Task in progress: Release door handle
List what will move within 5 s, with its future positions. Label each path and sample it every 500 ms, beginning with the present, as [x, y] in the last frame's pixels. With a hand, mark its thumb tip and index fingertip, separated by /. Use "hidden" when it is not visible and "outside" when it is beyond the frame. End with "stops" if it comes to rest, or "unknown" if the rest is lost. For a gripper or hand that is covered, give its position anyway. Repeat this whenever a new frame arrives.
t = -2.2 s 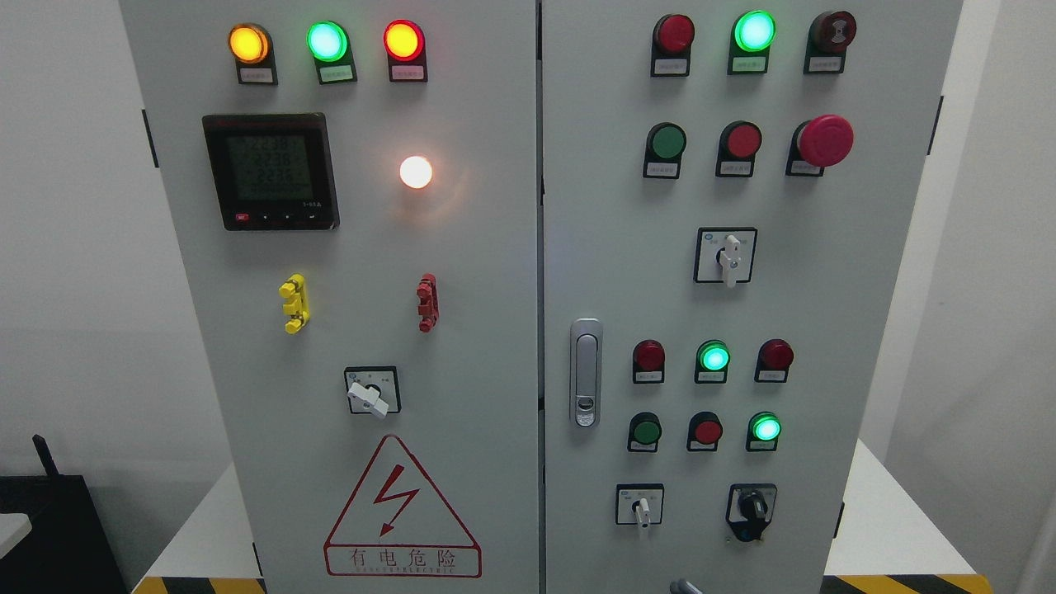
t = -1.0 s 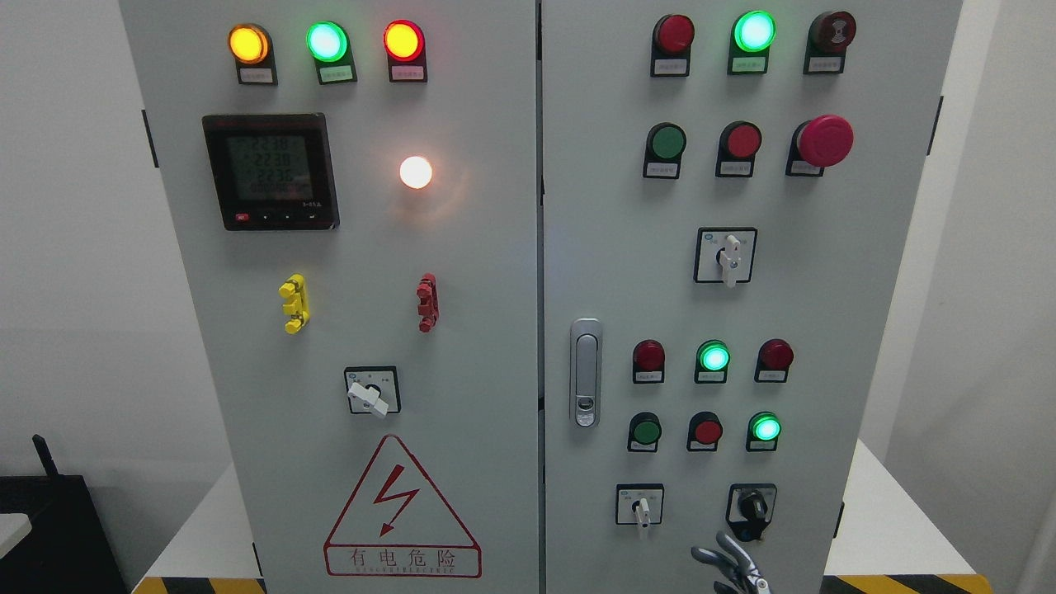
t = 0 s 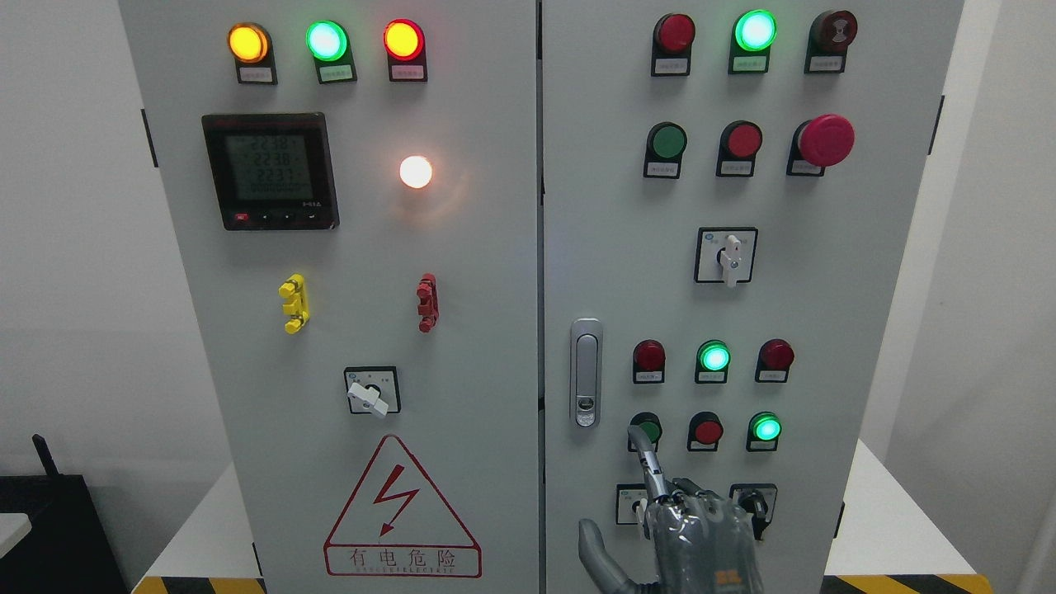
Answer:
five-fingered robot hand: [586, 523]/[634, 429] [561, 519]/[603, 426] [542, 515]/[580, 423] [547, 509]/[584, 418] [551, 507]/[586, 415] [552, 508]/[587, 415] [550, 509]/[587, 415] [549, 504]/[588, 414] [550, 499]/[590, 414] [551, 504]/[590, 416] [549, 529]/[584, 435]

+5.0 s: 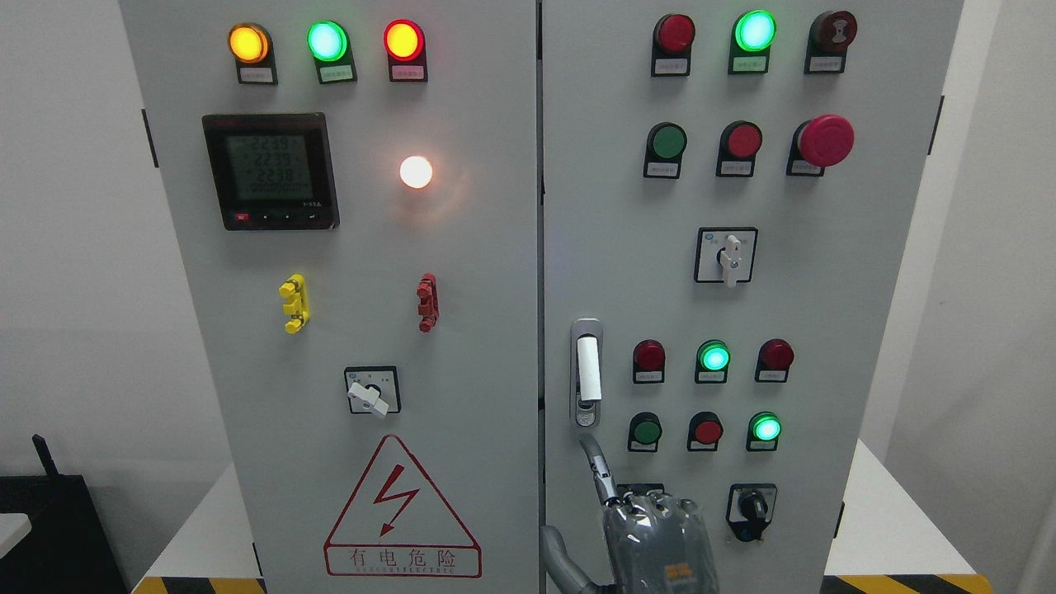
five-fingered robot hand: [549, 530]/[584, 436] [567, 498]/[605, 454] [578, 465]/[624, 457] [582, 440]/[632, 434] [579, 419]/[628, 417] [575, 409]/[624, 406] [571, 405]/[622, 399] [570, 400]/[620, 392] stops

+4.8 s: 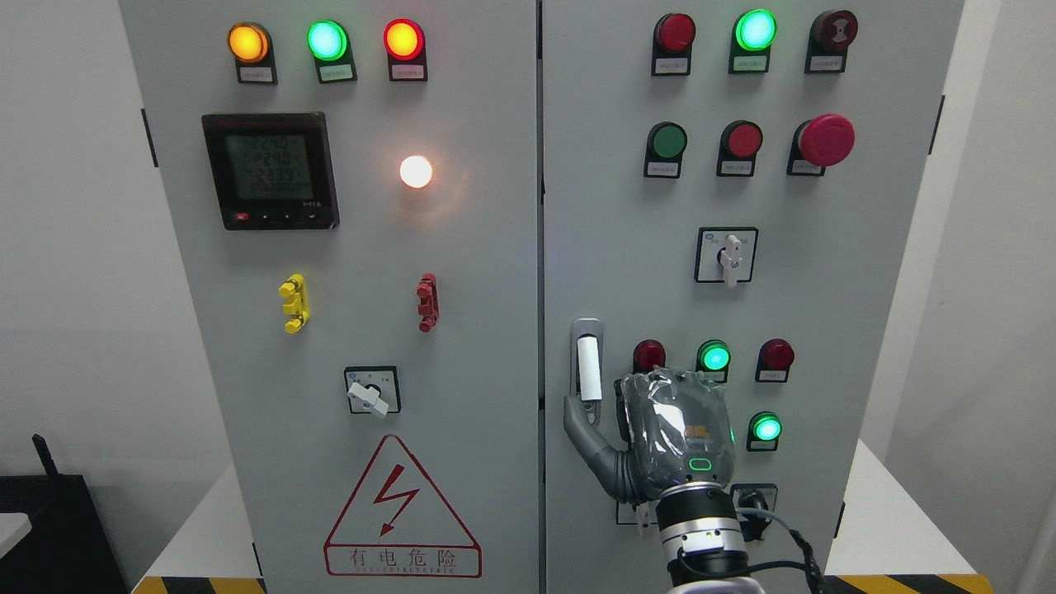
five-fingered robot hand: [571, 396]/[620, 388] [575, 395]/[623, 388] [578, 394]/[626, 388] [578, 393]/[627, 388] [580, 392]/[630, 387] [586, 391]/[637, 384] [594, 391]/[645, 382] [603, 390]/[653, 380] [612, 388]/[660, 378] [615, 384]/[662, 375] [618, 380]/[664, 371]

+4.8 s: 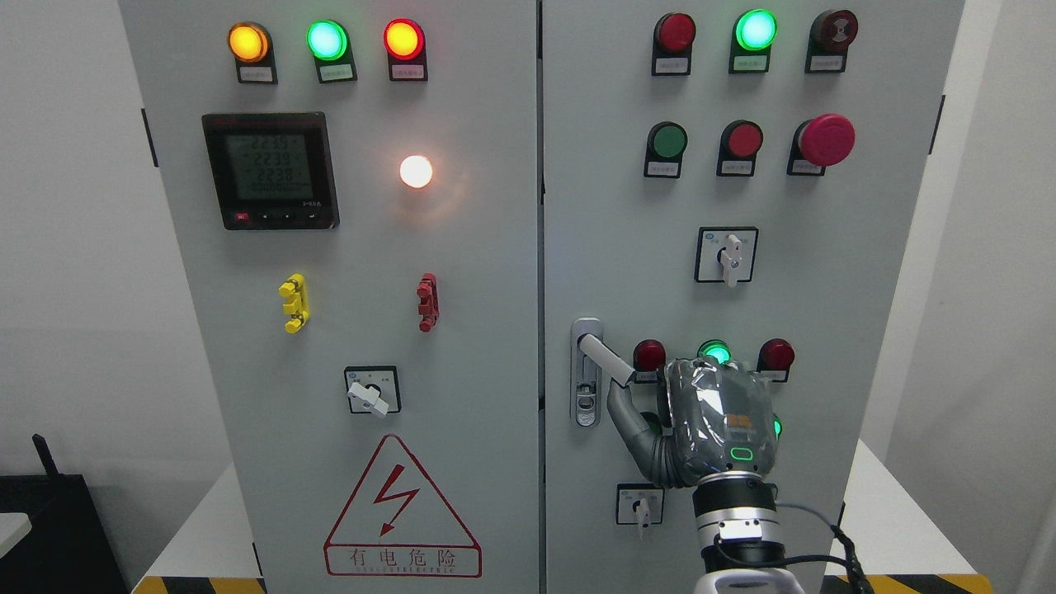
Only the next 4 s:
five-fingered robot hand: [617, 381]/[663, 373] [619, 378]/[665, 369] [621, 375]/[668, 365] [624, 371]/[670, 361] [625, 383]/[671, 378] [640, 415]/[686, 405] [676, 464]/[709, 453] [715, 468]/[755, 401] [739, 470]/[784, 368]

